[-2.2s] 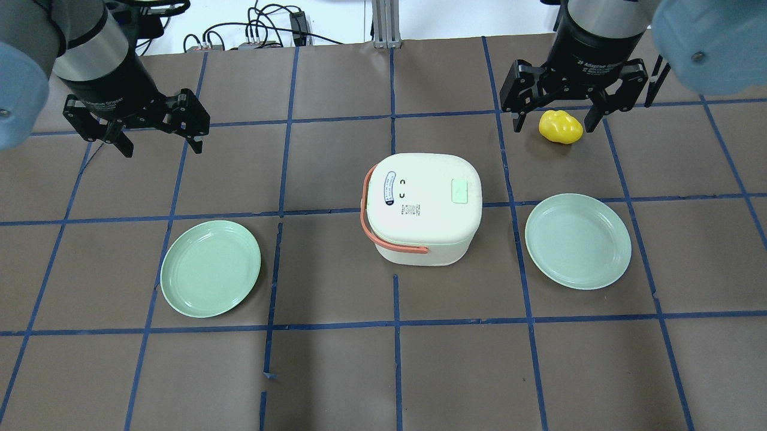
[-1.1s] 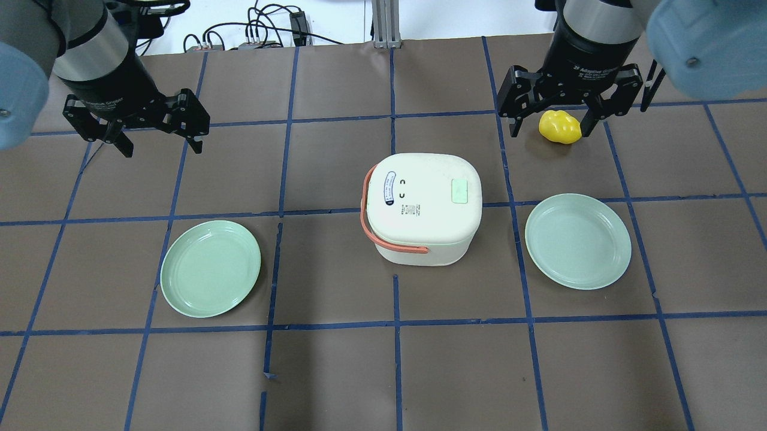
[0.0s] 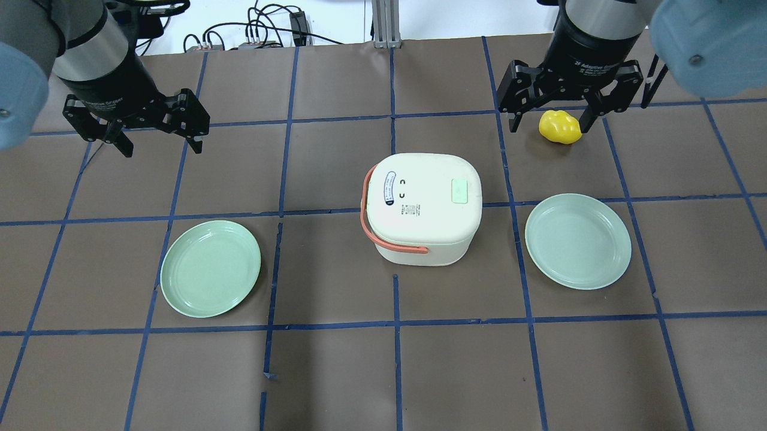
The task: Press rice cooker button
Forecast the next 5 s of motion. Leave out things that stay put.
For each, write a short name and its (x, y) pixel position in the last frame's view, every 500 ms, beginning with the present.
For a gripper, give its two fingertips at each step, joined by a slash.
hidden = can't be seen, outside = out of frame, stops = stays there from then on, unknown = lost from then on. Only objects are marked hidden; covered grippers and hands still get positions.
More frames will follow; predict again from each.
robot's right gripper: (515, 127)/(581, 127) (513, 128)/(569, 129) (532, 138)/(553, 138) (531, 155)/(531, 155) (492, 175)/(493, 175) (475, 173)/(475, 173) (464, 180)/(464, 180) (465, 185)/(465, 185) (459, 186)/(460, 186) stops

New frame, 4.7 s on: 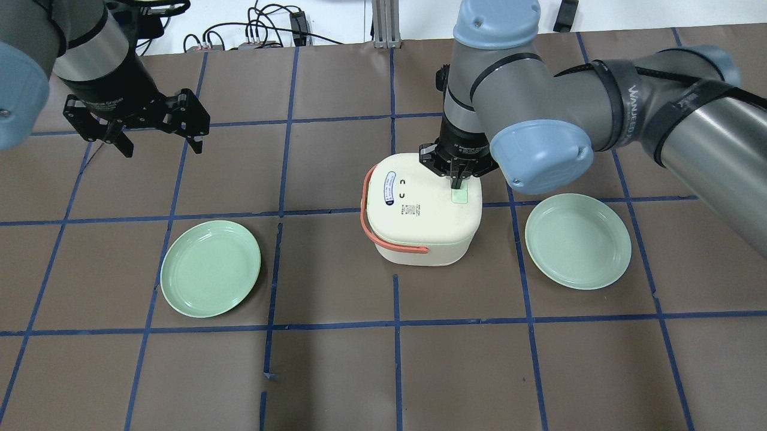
white rice cooker lid: (424, 198) (424, 198) (424, 198) (424, 198) (424, 198) (424, 197) (425, 194) (379, 168) (372, 164) stops
robot's right gripper: (456, 183)/(457, 183) (459, 185)/(459, 185) (459, 185)/(459, 185) (459, 187)/(459, 187) (459, 188)/(459, 188) (458, 186)/(459, 186) (458, 154)/(462, 155) (495, 112)/(509, 112) (537, 130)/(598, 125) (542, 134)/(605, 128) (540, 110)/(604, 104)

